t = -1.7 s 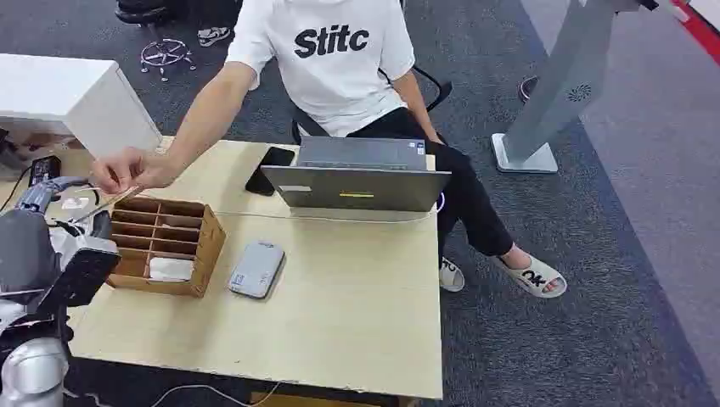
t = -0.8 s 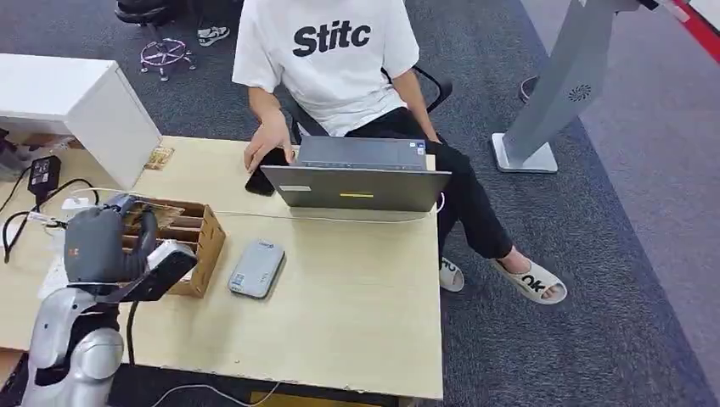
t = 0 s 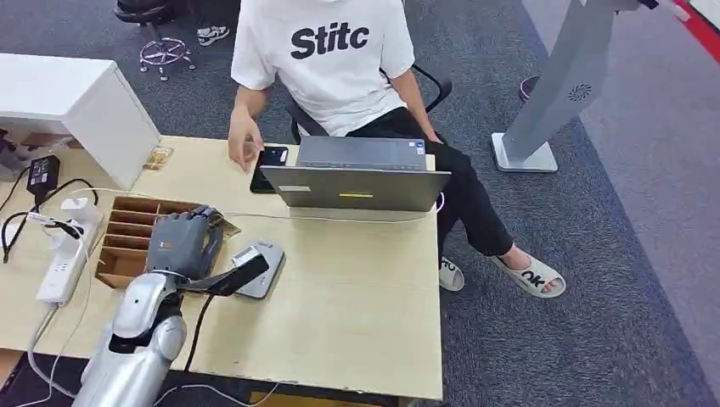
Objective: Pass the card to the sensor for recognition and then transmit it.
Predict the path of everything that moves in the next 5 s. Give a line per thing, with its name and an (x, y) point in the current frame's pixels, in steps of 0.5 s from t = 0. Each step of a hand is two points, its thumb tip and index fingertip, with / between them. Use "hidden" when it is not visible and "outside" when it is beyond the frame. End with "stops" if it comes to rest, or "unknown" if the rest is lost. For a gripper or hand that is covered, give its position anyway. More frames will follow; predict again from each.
gold patterned card: (217, 226) (222, 240) (227, 254) (229, 259) (229, 259) (224, 247) (158, 153) (143, 132) (148, 133) (159, 150) (159, 152)
robot hand: (216, 228)/(217, 217) (224, 243)/(226, 232) (232, 257)/(234, 247) (235, 263)/(237, 253) (235, 262)/(237, 252) (227, 253)/(227, 242) (158, 157)/(155, 144) (140, 136)/(135, 123) (147, 145)/(132, 102) (167, 179)/(135, 80) (170, 202)/(160, 119)
human hand on the left: (261, 148)/(246, 170) (265, 147)/(250, 170) (269, 146)/(253, 170) (250, 144)/(234, 165) (214, 143)/(200, 157) (216, 147)/(202, 164) (186, 145)/(176, 161) (148, 126)/(146, 146) (150, 124)/(145, 139) (170, 134)/(161, 143) (217, 140)/(202, 156)

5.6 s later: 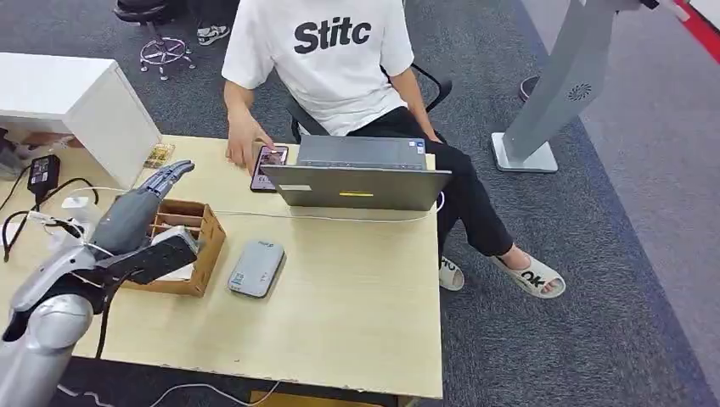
robot hand: (174, 230)/(191, 165) (160, 257)/(176, 192) (163, 283)/(179, 219) (165, 289)/(180, 225) (166, 291)/(179, 227) (167, 292)/(179, 229) (164, 292)/(175, 229) (151, 294)/(160, 234) (146, 290)/(153, 243) (149, 281)/(154, 255) (152, 274)/(155, 264)
human hand on the left: (272, 147)/(251, 171) (278, 147)/(258, 172) (270, 152)/(260, 168) (267, 154)/(260, 167) (266, 154)/(260, 167) (266, 154)/(260, 166) (268, 154)/(260, 165) (214, 184)/(198, 194) (184, 201)/(164, 210) (182, 202)/(162, 211) (177, 200)/(159, 208)

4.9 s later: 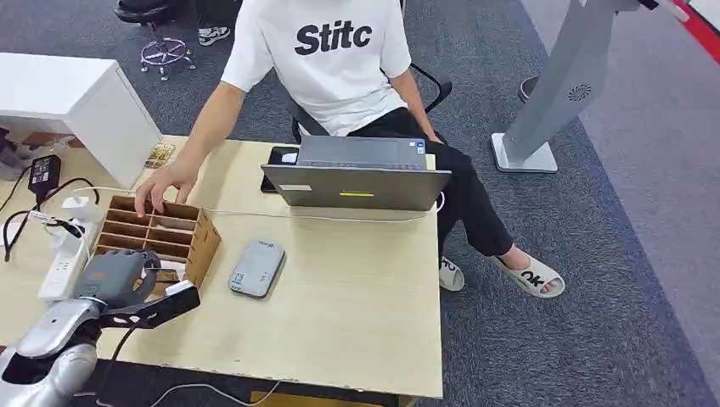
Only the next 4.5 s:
gold patterned card: (159, 274) (158, 273) (141, 231) (112, 179) (74, 141) (108, 139) (139, 134) (156, 142) (157, 155) hidden
robot hand: (152, 274)/(155, 264) (152, 274)/(155, 263) (128, 233)/(130, 221) (94, 182)/(95, 170) (62, 146)/(58, 133) (98, 151)/(89, 131) (123, 170)/(84, 110) (129, 221)/(60, 152) outside outside
human hand on the left: (180, 202)/(160, 211) (167, 188)/(154, 195) (147, 179)/(147, 197) (123, 166)/(130, 193) (99, 139)/(93, 157) (125, 135)/(119, 154) (149, 126)/(141, 138) (160, 132)/(151, 140) (167, 149)/(151, 156) (167, 161)/(153, 169)

